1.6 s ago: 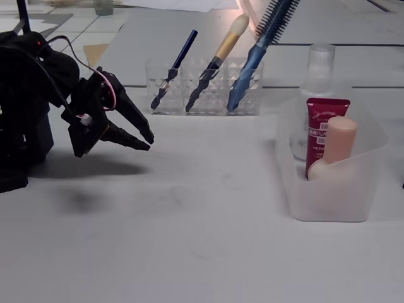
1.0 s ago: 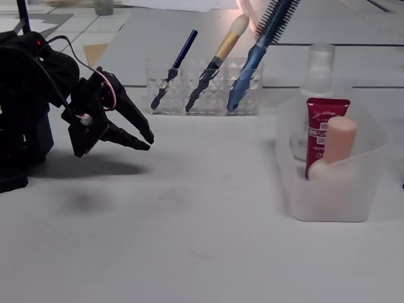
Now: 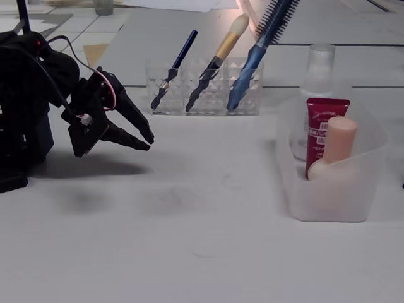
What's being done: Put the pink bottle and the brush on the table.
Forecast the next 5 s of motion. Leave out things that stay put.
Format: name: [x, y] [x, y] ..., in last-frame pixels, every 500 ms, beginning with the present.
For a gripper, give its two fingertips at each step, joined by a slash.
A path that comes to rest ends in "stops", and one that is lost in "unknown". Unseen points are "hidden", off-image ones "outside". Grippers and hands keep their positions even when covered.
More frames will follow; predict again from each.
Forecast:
black robot gripper: [149, 148]/[152, 142] [149, 148]/[152, 142] [149, 148]/[152, 142] [149, 148]/[152, 142] [149, 148]/[152, 142] [151, 135]/[154, 129] [152, 123]/[155, 115] [162, 118]/[164, 110] [174, 115]/[175, 107] [186, 111]/[187, 105] [204, 116]/[207, 108]

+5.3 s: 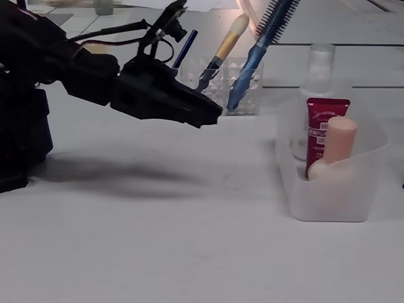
pink bottle: [335, 164] [335, 164] [335, 164] [335, 164] [335, 164] [335, 164] [334, 162] [333, 159] [330, 158] [323, 144] [313, 122]
black robot gripper: [217, 121]/[222, 110] [256, 125]/[257, 106] [294, 132]/[291, 105] [327, 149]/[320, 117] [347, 152]/[336, 121] [365, 153]/[348, 123] [368, 146]/[354, 123] [369, 137]/[359, 123] [367, 133]/[360, 124] [358, 120]/[353, 110] [344, 97]/[342, 86]

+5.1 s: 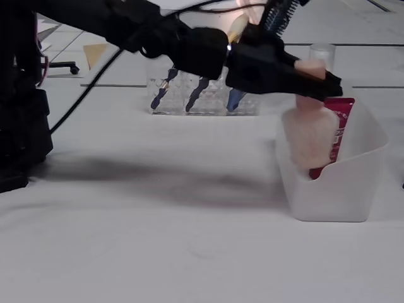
pink bottle: [311, 117] [240, 113] [169, 108] [74, 173] [37, 210] [39, 229] [42, 247] [45, 253] [45, 251] [44, 248] [44, 247]
black robot gripper: [342, 92]/[340, 81] [266, 89]/[271, 79] [191, 85]/[201, 78] [77, 165]/[104, 156] [30, 211]/[65, 200] [29, 234]/[65, 220] [27, 257]/[64, 241] [29, 267]/[66, 250] [27, 276]/[90, 242] [24, 284]/[119, 230] [12, 254]/[122, 194]

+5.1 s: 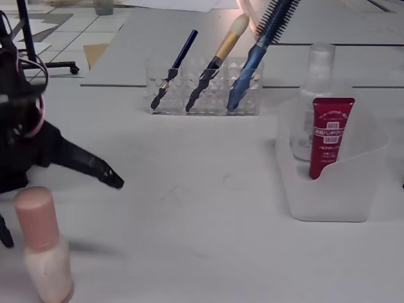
black robot gripper: [9, 246]/[122, 186] [77, 174]/[144, 125] [144, 103]/[167, 64] [185, 69]/[187, 39] [208, 61]/[205, 38] [232, 53]/[224, 37] [242, 51]/[232, 38] [243, 55]/[233, 41] [243, 59]/[234, 44] [244, 60]/[236, 47] [245, 59]/[239, 49]

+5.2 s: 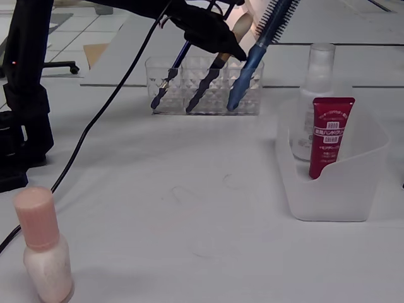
makeup brush with gold and navy handle: [220, 62] [208, 26] [184, 10] [141, 26] [108, 51] [109, 114] [104, 199] [96, 209] [88, 219] [85, 229] [86, 240]
black robot gripper: [245, 59]/[240, 51] outside outside outside [141, 72]/[145, 64] [138, 143]/[144, 134] [139, 227]/[145, 217] [132, 238]/[138, 228] [124, 248]/[131, 238] [123, 252]/[131, 237] [125, 252]/[136, 229]

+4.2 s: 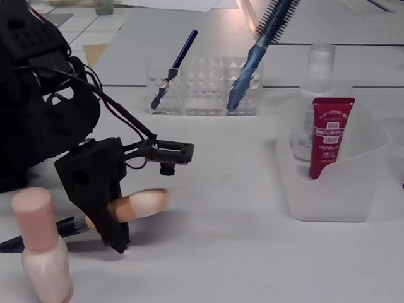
makeup brush with gold and navy handle: [85, 223] [86, 233] [86, 244] stops
black robot gripper: [121, 252]/[128, 242] [123, 252]/[133, 234] [126, 252]/[138, 226] [129, 232]/[143, 193] [150, 185]/[168, 135] [198, 98]/[223, 39] [196, 83]/[213, 43] [178, 106]/[189, 81] [159, 135]/[165, 122] [148, 151]/[151, 146] [148, 151]/[151, 146]

